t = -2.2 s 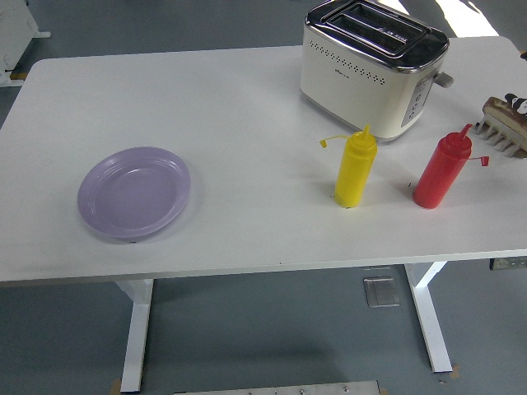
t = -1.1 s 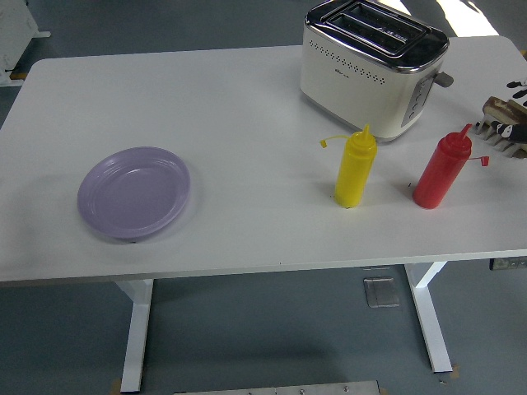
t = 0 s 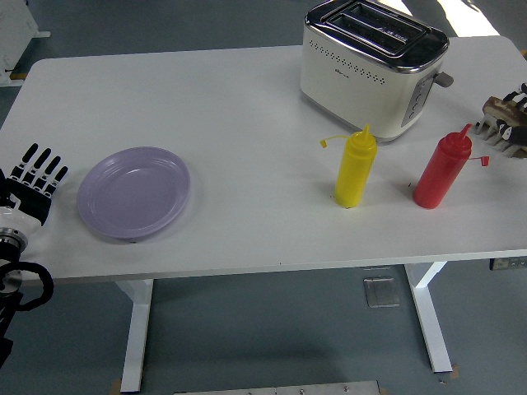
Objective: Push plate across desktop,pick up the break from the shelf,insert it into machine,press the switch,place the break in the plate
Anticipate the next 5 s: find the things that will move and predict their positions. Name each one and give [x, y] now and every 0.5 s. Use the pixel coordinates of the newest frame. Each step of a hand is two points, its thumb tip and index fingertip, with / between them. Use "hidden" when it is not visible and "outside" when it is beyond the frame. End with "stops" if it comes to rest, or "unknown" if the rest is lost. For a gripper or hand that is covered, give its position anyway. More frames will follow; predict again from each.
purple plate: [134, 193] [135, 193] [142, 195] [159, 197] [178, 199] [200, 203] [217, 205] [220, 206] stops
slice of bread: [507, 123] [507, 122] [505, 112] [506, 96] [501, 67] [488, 32] [459, 3] [430, 0] [408, 0] [398, 0] [387, 1]
left robot hand: [0, 144]/[36, 145] [19, 141]/[64, 143] [40, 139]/[83, 143] [61, 136]/[103, 141] [84, 132]/[124, 139] [109, 126]/[149, 135] [128, 119]/[168, 130] [124, 114]/[166, 126] [105, 106]/[149, 116] [49, 91]/[97, 95] [27, 88]/[76, 92]
right robot hand: [498, 121]/[503, 100] [502, 115]/[506, 100] [507, 98]/[514, 85] [516, 78]/[522, 68] [518, 48]/[524, 38] [510, 14]/[517, 9] outside outside outside outside outside

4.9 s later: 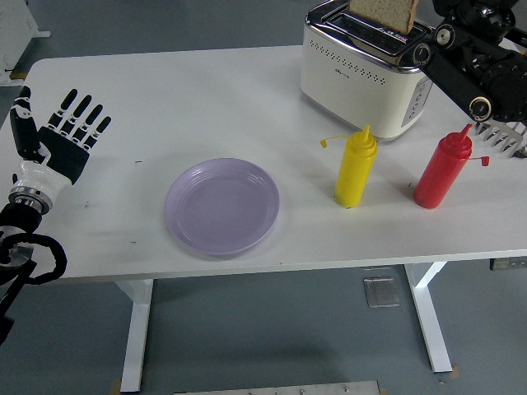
slice of bread: [386, 0] [391, 3] [378, 0] [376, 7] [374, 16] [372, 26] [370, 32] stops
left robot hand: [26, 87]/[76, 91] [30, 92]/[78, 95] [37, 95]/[85, 99] [39, 94]/[87, 97] [40, 92]/[88, 95] [37, 91]/[86, 93] stops
right robot hand: outside outside outside outside [368, 2]/[380, 0] [367, 8]/[379, 0] [365, 17]/[377, 8] [363, 25]/[376, 13] [365, 25]/[376, 13] [365, 20]/[377, 9] [369, 10]/[379, 0]

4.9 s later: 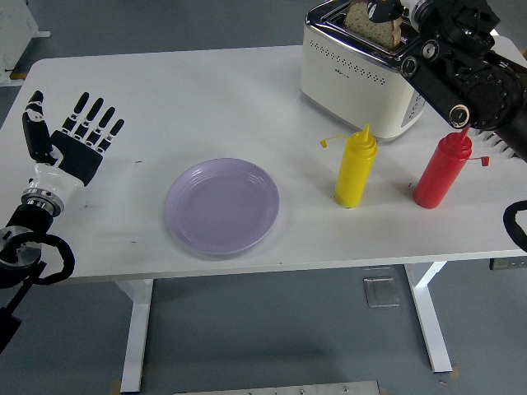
slice of bread: [371, 34] [366, 36] [366, 36] [366, 36] [366, 37] [366, 40] [365, 47] [364, 53] [364, 56] [365, 53] [366, 41]
gray toaster lever: hidden [444, 80] [444, 80] [444, 80] [444, 80] [441, 85] [437, 92] [433, 101] [430, 106] [433, 100] [441, 85]
left robot hand: [39, 91]/[87, 93] [26, 86]/[75, 86] [23, 91]/[72, 87] [25, 90]/[74, 86] [25, 89]/[74, 85] [25, 89]/[74, 84] [24, 88]/[73, 83] [23, 86]/[72, 81] [23, 84]/[72, 79] [22, 85]/[70, 80] [18, 92]/[67, 87]
right robot hand: [369, 10]/[379, 0] outside [498, 11]/[496, 0] [466, 64]/[455, 46] [454, 85]/[440, 70] [452, 95]/[436, 84] [448, 104]/[433, 92] [444, 112]/[429, 100] [440, 117]/[425, 105] [440, 112]/[427, 98] [471, 67]/[459, 50]

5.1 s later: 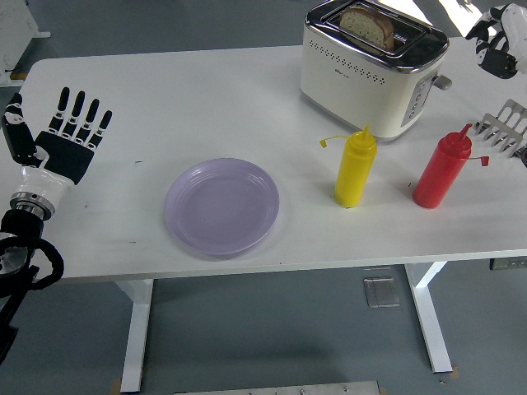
slice of bread: [366, 38] [366, 38] [366, 38] [366, 38] [366, 38] [367, 37] [368, 35] [369, 27] [370, 11] [355, 0] [316, 10]
left robot hand: [17, 94]/[66, 88] [24, 98]/[73, 93] [30, 98]/[79, 94] [35, 102]/[84, 100] [39, 106]/[87, 104] [40, 107]/[88, 105] [40, 107]/[87, 105] [37, 107]/[84, 105] [33, 108]/[80, 104] [31, 107]/[78, 103] [25, 106]/[73, 101]
right robot hand: [478, 56]/[467, 38] outside outside [366, 7]/[380, 0] [357, 19]/[374, 1] [355, 29]/[371, 6] [360, 29]/[373, 11] [364, 20]/[376, 8] [370, 7]/[380, 0] outside outside

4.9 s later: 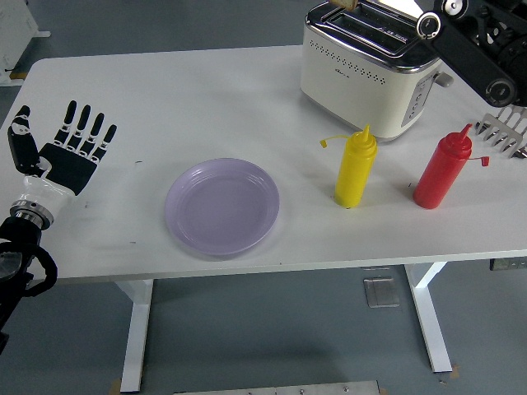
purple plate: [221, 207] [221, 207] [221, 207] [221, 207] [221, 207] [221, 207] [221, 207] [224, 211] [225, 216] stops
slice of bread: [331, 0] [256, 51] [213, 120] [198, 180] [205, 191] [212, 193] [217, 194] [222, 201] [222, 208] [220, 211] [222, 212]
left robot hand: [26, 106]/[73, 101] [25, 106]/[73, 101] [24, 107]/[72, 102] [25, 108]/[72, 103] [23, 108]/[70, 103] [22, 105]/[69, 100] [21, 104]/[68, 99] [15, 103]/[63, 97] [6, 102]/[54, 95] [0, 100]/[41, 92] [0, 99]/[38, 92]
right robot hand: outside [221, 36]/[217, 18] [207, 87]/[204, 67] [191, 149]/[188, 130] [198, 162]/[194, 145] [203, 165]/[198, 148] [208, 168]/[203, 152] [212, 174]/[207, 159] [210, 185]/[209, 163] [208, 182]/[207, 162] [215, 168]/[214, 153]

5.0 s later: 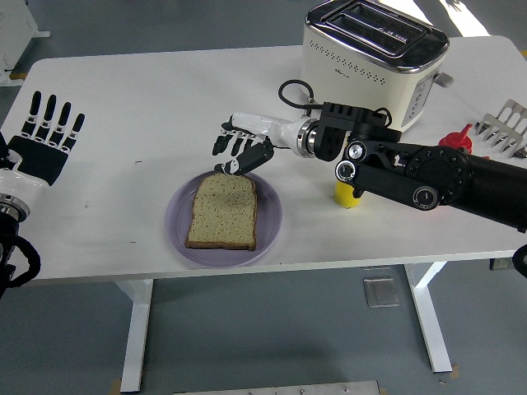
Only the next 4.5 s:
left robot hand: [0, 99]/[38, 92] [0, 93]/[36, 83] [0, 88]/[37, 78] [0, 80]/[43, 68] [1, 83]/[52, 71] [21, 93]/[68, 81] [26, 98]/[74, 87] [28, 100]/[76, 88] [30, 103]/[77, 91] [36, 106]/[82, 95]
right robot hand: [215, 168]/[214, 153] [217, 114]/[215, 98] [282, 0]/[282, 0] [424, 0]/[399, 0] [525, 0]/[482, 0] [525, 25]/[492, 34] [525, 35]/[491, 43] [525, 35]/[495, 43] [525, 41]/[495, 49] [525, 44]/[497, 52]

